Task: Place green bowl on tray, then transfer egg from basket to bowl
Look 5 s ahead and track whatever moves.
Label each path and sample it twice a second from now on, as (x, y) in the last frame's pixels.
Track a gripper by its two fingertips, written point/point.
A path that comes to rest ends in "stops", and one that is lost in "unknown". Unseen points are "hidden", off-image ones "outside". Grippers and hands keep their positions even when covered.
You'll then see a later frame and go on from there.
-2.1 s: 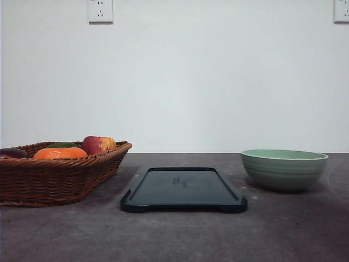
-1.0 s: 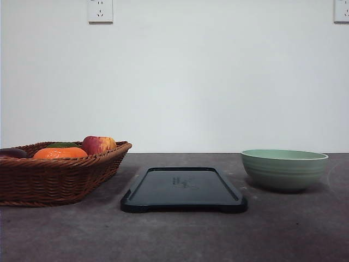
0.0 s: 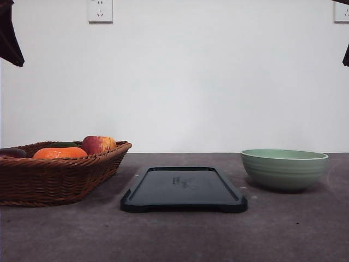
green bowl: (285, 170) (285, 170) (285, 170) (285, 170) (285, 170) (282, 163) (229, 119) (187, 138) (176, 162) (174, 168) (174, 168)
robot's left gripper: (25, 63)/(25, 63) (15, 66)/(36, 58) (14, 66)/(36, 59) (13, 67)/(35, 59) (13, 67)/(35, 59) (13, 67)/(35, 59) (13, 67)/(35, 59) (13, 68)/(35, 60) (13, 68)/(35, 60) (10, 71)/(33, 63) (9, 73)/(32, 65)
robot's right gripper: (343, 64)/(344, 64) (335, 68)/outside (336, 83)/outside (308, 127)/(328, 131) (318, 168)/(324, 169) (318, 155)/(318, 155) (244, 111)/(244, 111) (209, 141)/(209, 141) (197, 163)/(210, 166) (199, 124)/(213, 126) (222, 102)/(236, 105)

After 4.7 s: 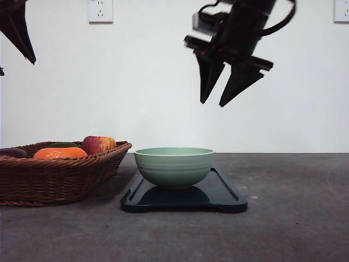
brown egg: hidden hidden hidden hidden hidden hidden hidden hidden (56, 128) (127, 90) (172, 113)
robot's left gripper: (10, 71)/(32, 63) (8, 79)/(31, 71) (9, 82)/(33, 74) (42, 103)/(64, 97) (54, 139)/(78, 136) (51, 168)/(75, 167) (55, 174)/(72, 174) (58, 173)/(69, 173) (55, 132)/(66, 131) (140, 92)/(148, 86) (182, 120)/(192, 118)
robot's right gripper: (201, 104)/(214, 107) (246, 108)/(260, 112) (283, 105)/(297, 107) (286, 106)/(301, 108) (287, 107)/(302, 109) (287, 107)/(302, 109) (288, 109)/(303, 110) (289, 110)/(304, 111) stops

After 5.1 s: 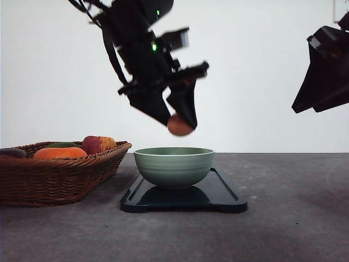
brown egg: (181, 124) (177, 141) (173, 157) hidden hidden hidden hidden hidden hidden hidden hidden
robot's left gripper: (185, 129)/(195, 128) (179, 163)/(190, 163) (176, 170)/(186, 171) (179, 167)/(190, 167) (175, 175)/(192, 176) (166, 140)/(182, 139) (114, 96)/(130, 91) (17, 97)/(36, 92) outside outside outside
robot's right gripper: (291, 110)/(306, 111) (291, 110)/(306, 111) (291, 110)/(306, 111) (291, 110)/(306, 111) (291, 110)/(306, 111) (291, 110)/(306, 111) (291, 110)/(306, 111) (290, 108)/(305, 109) (290, 108)/(305, 110) (296, 108)/(297, 108) (292, 102)/(293, 102)

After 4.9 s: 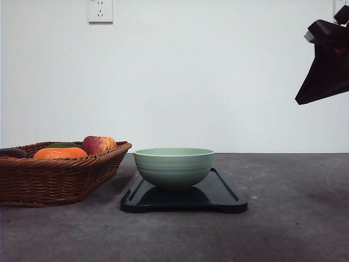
robot's right gripper: (292, 102)/(293, 102) (292, 102)/(293, 102) (292, 102)/(293, 102) (292, 102)/(293, 102) (298, 102)/(299, 102) outside outside stops

